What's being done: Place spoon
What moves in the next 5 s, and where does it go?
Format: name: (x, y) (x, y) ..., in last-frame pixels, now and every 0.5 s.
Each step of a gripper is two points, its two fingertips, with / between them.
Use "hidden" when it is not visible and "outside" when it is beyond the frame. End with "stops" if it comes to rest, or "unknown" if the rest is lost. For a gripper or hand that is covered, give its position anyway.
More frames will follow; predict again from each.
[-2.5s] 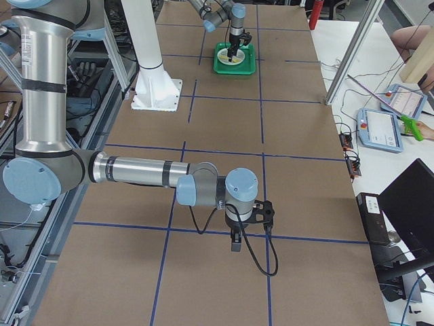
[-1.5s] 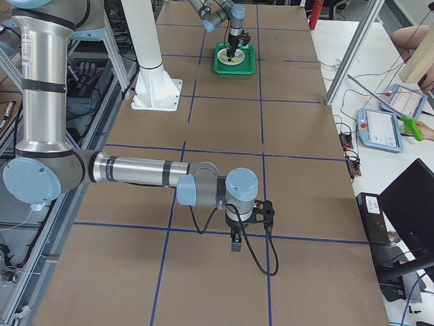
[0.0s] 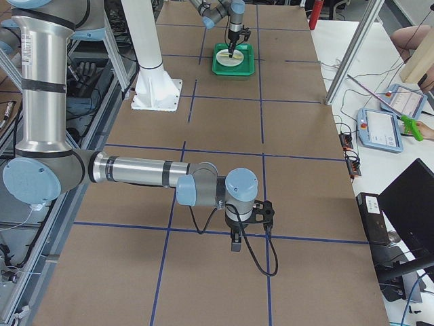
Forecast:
yellow plastic spoon: (230, 56) (233, 62) (234, 67) stops
left gripper: (231, 57)/(231, 55) (234, 63)/(234, 61) (235, 68)/(235, 66) (244, 57)/(244, 55) (252, 46)/(252, 44) (261, 35)/(261, 33) outside outside outside outside outside

